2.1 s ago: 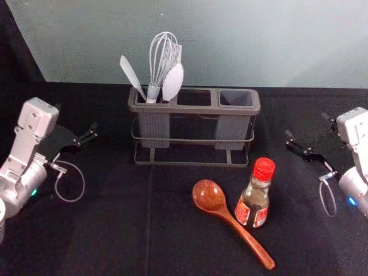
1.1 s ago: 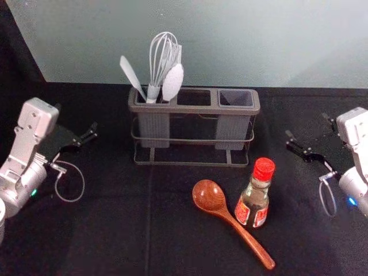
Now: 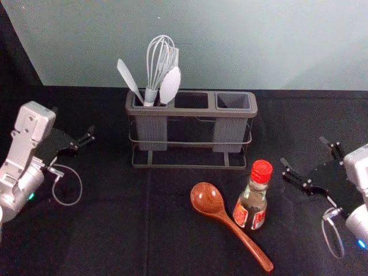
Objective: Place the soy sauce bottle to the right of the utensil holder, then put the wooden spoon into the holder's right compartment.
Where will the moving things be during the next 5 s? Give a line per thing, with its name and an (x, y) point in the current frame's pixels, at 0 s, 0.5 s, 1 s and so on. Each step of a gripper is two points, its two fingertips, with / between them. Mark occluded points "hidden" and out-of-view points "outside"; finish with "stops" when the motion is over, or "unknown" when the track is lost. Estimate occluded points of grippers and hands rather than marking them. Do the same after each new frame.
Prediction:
soy sauce bottle with red cap: (254, 197) (254, 197) (254, 197) (254, 197) (254, 197) (254, 197) (254, 197) (254, 197) (253, 198) (265, 195) (294, 187)
robot's right gripper: (286, 167)/(322, 146) (278, 166)/(311, 143) (285, 183)/(317, 156) (267, 193)/(298, 164) (249, 177)/(278, 151) (240, 175)/(268, 149) (240, 175)/(269, 149) (238, 176)/(266, 153) (236, 173)/(253, 159) (244, 169)/(255, 160) (281, 164)/(293, 155)

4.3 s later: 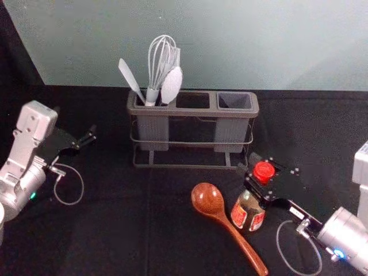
soy sauce bottle with red cap: (253, 199) (282, 190) (312, 181) (310, 164) (300, 144) (291, 125) (282, 123) (273, 124) (273, 128) stops
robot's right gripper: (240, 172)/(251, 163) (262, 165)/(274, 156) (303, 156)/(315, 147) (306, 131)/(317, 123) (287, 116)/(299, 109) (287, 99)/(298, 94) (273, 99)/(284, 94) (267, 99)/(278, 94) (262, 103)/(283, 94) (266, 104)/(298, 90) (271, 115)/(305, 100)

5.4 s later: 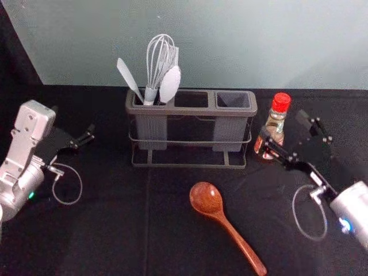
robot's right gripper: (264, 138)/(300, 122) (257, 152)/(294, 134) (258, 151)/(294, 134) (258, 151)/(294, 134) (258, 151)/(294, 134) (258, 151)/(294, 134) (258, 151)/(294, 134) (258, 151)/(294, 133) (253, 156)/(288, 138) (226, 188)/(257, 164) (202, 201)/(230, 176)

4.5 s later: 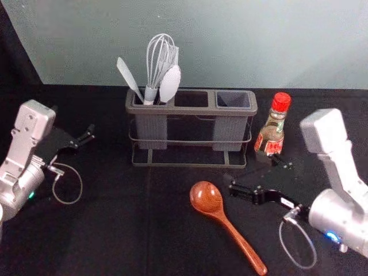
wooden spoon: (225, 221) (225, 221) (225, 221) (225, 221) (225, 221) (226, 220) (234, 196) (251, 159) (266, 138) (266, 137) (267, 131)
robot's right gripper: (228, 186)/(259, 163) (204, 200)/(232, 175) (193, 211)/(219, 185) (193, 212)/(220, 188) (191, 217)/(217, 193) (194, 213)/(217, 194) (203, 179)/(229, 161) (225, 137)/(255, 120) (244, 119)/(277, 100) stops

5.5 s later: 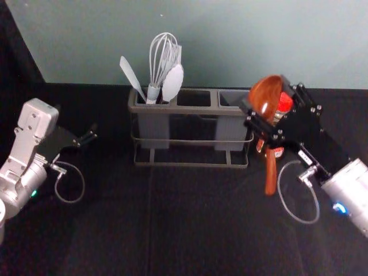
wooden spoon: (268, 125) (265, 73) (254, 46) (242, 37) (235, 26) (236, 33) (236, 50) (235, 67) (233, 80) (224, 99) (221, 99)
robot's right gripper: (243, 108)/(276, 87) (241, 54)/(276, 29) (229, 27)/(262, 6) (217, 20)/outside (214, 11)/outside (220, 16)/outside (219, 40)/(251, 24) (219, 54)/(250, 38) (217, 65)/(247, 51) (219, 57)/(256, 39) (253, 22)/(295, 2)

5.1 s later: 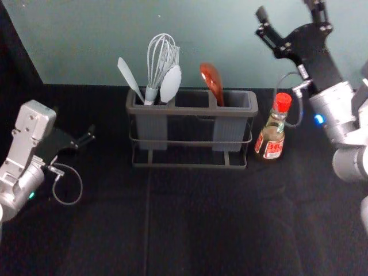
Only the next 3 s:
robot's right gripper: (264, 16)/outside (316, 10)/outside (320, 58)/(359, 40) (307, 99)/(342, 84) (307, 105)/(342, 91) stops

